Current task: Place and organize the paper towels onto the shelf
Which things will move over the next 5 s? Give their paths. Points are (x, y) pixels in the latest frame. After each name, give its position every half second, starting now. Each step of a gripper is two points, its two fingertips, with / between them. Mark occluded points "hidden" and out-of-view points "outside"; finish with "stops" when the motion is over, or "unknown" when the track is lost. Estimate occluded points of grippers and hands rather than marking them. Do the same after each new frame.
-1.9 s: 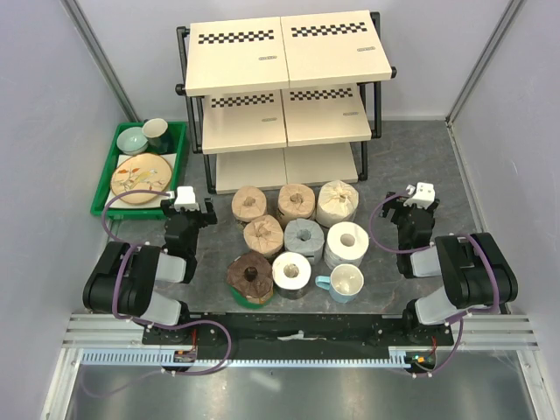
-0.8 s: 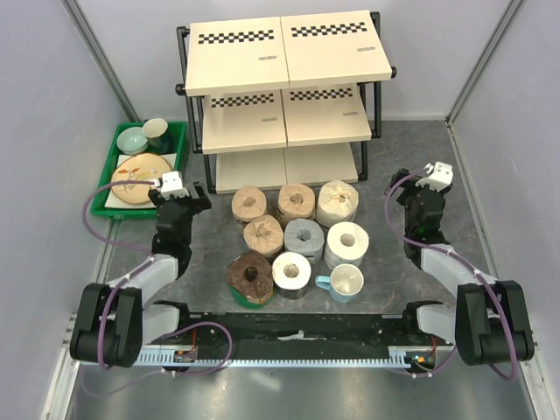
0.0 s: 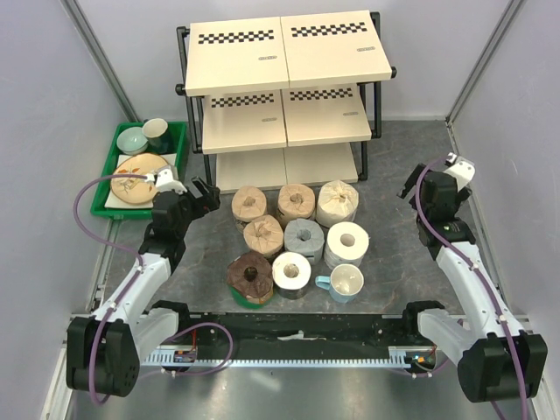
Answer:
robot's left gripper: (193, 198)/(217, 189) (198, 202)/(220, 195) (204, 202)/(225, 196) (200, 205)/(222, 200) (199, 203)/(222, 199) (199, 205)/(222, 200) stops
robot's right gripper: (409, 185)/(437, 200) (383, 195)/(410, 205) (355, 192)/(382, 195) (347, 201)/(373, 203) (346, 213)/(374, 215) (339, 205)/(366, 209) (307, 196)/(332, 197) (296, 202)/(319, 206) stops

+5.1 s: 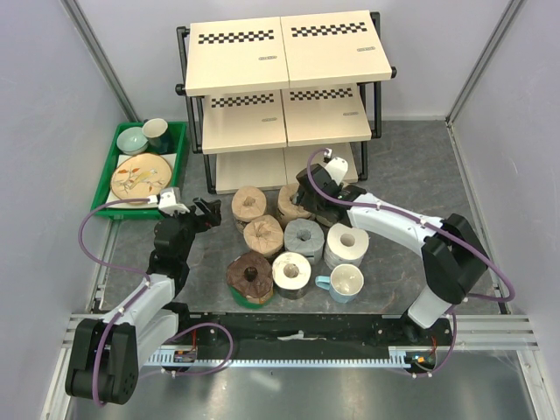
brown-wrapped paper towel roll: (296, 206) (296, 206) (297, 205) (292, 182) (260, 166) (239, 148) (226, 132) (219, 128) (218, 125) (221, 112) (220, 115)
robot's right gripper: (299, 197)/(317, 204) (303, 201)/(313, 205) (308, 200)/(317, 203) (307, 176)/(316, 178) (268, 156)/(278, 156) (246, 146)/(256, 144) (237, 126)/(247, 125) (228, 122)/(238, 121) (227, 119)/(237, 118) (231, 105)/(242, 104) (228, 109)/(238, 108)

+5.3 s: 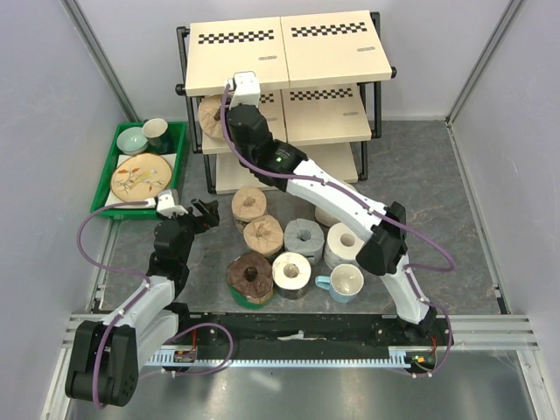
brown-wrapped paper towel roll: (250, 208) (250, 208) (250, 208) (250, 208) (250, 208) (250, 208) (250, 208) (250, 208) (250, 208) (250, 201) (250, 189)
robot's right gripper: (229, 112)/(239, 110) (227, 113)/(242, 111) (222, 110)/(243, 108) (231, 128)/(254, 124) (249, 180)/(273, 174) (253, 209)/(276, 206) (253, 203)/(276, 202) (250, 200)/(271, 200) (252, 201)/(268, 200) (255, 200)/(265, 200) (257, 186)/(267, 185)

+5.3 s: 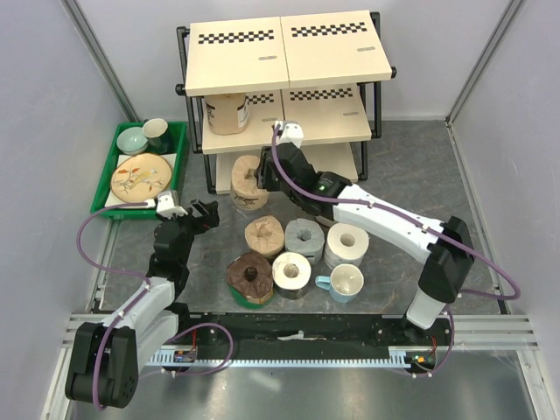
brown-wrapped paper towel roll: (250, 182) (261, 135) (264, 119) (263, 106) (264, 110) (264, 111) (264, 108) stops
robot's right gripper: (258, 172)/(268, 172) (271, 132)/(282, 133) (275, 110)/(285, 111) (272, 100)/(282, 100) (272, 98)/(282, 99) (271, 104)/(281, 105) (266, 101)/(287, 103) (266, 110)/(289, 111) (266, 148)/(292, 143) (263, 214)/(285, 203) (266, 228)/(287, 216)

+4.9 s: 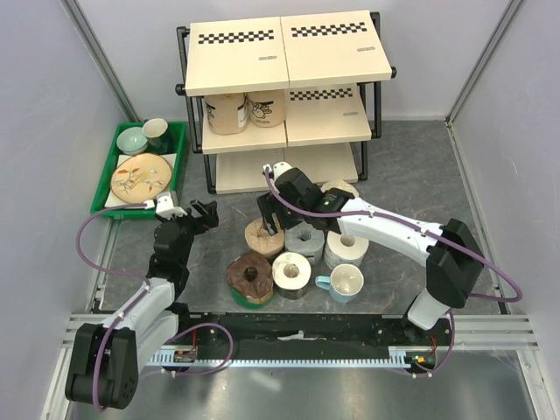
brown-wrapped paper towel roll: (264, 239) (264, 239) (264, 239) (266, 239) (274, 210) (297, 155) (312, 117) (307, 108) (308, 103) stops
robot's right gripper: (265, 226)/(286, 214) (265, 231)/(286, 220) (265, 233)/(284, 222) (270, 231)/(280, 225) (277, 209)/(287, 205) (306, 150)/(319, 150) (323, 115)/(335, 117) (316, 106)/(327, 108) (315, 102)/(326, 104) (316, 98)/(327, 100) (310, 96)/(331, 100)

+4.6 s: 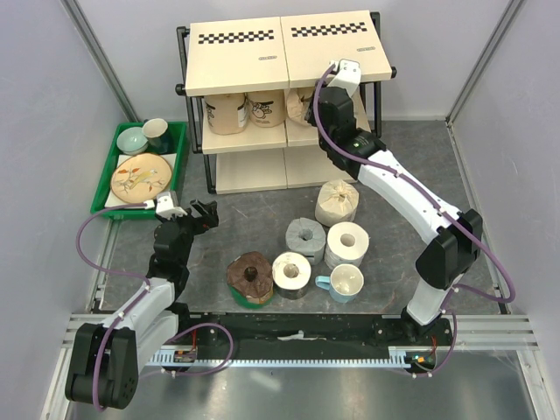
robot's right gripper: (315, 100)/(327, 102) (310, 95)/(332, 100) (314, 116)/(338, 119) (326, 135)/(356, 135) (333, 124)/(364, 124) (341, 113)/(371, 113) (339, 108)/(368, 108) (339, 105)/(367, 105) (337, 104)/(365, 104) (333, 104)/(361, 101) (329, 104)/(357, 100)

